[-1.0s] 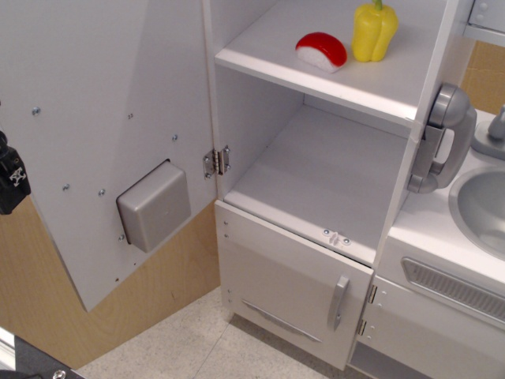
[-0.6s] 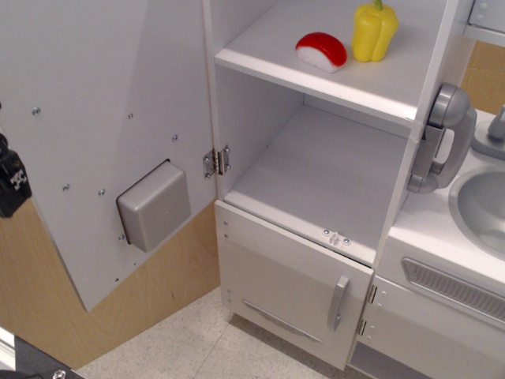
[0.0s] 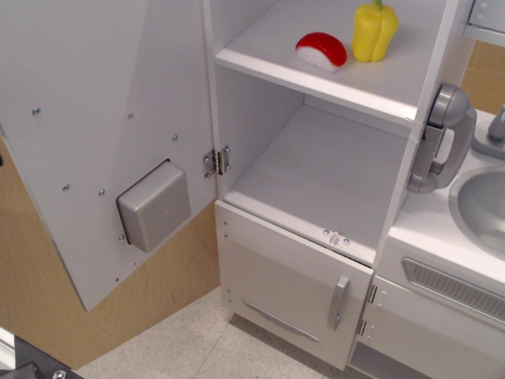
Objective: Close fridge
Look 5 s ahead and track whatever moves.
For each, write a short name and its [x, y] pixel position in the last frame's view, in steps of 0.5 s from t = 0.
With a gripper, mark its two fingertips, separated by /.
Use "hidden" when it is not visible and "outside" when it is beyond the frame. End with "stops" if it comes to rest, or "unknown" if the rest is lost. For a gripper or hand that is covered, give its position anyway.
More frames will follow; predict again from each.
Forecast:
white fridge door: [112, 122] [112, 122] [112, 122] [120, 127] [142, 136] [191, 148] [262, 146] [295, 140] [303, 136] [312, 129] [319, 120]
black robot gripper: outside outside outside outside [0, 194]/[17, 220] [74, 142]/[115, 167] [138, 111]/[183, 135] [170, 105]/[217, 126] [195, 88]/[243, 103] [203, 82]/[252, 95] [215, 81]/[264, 92]

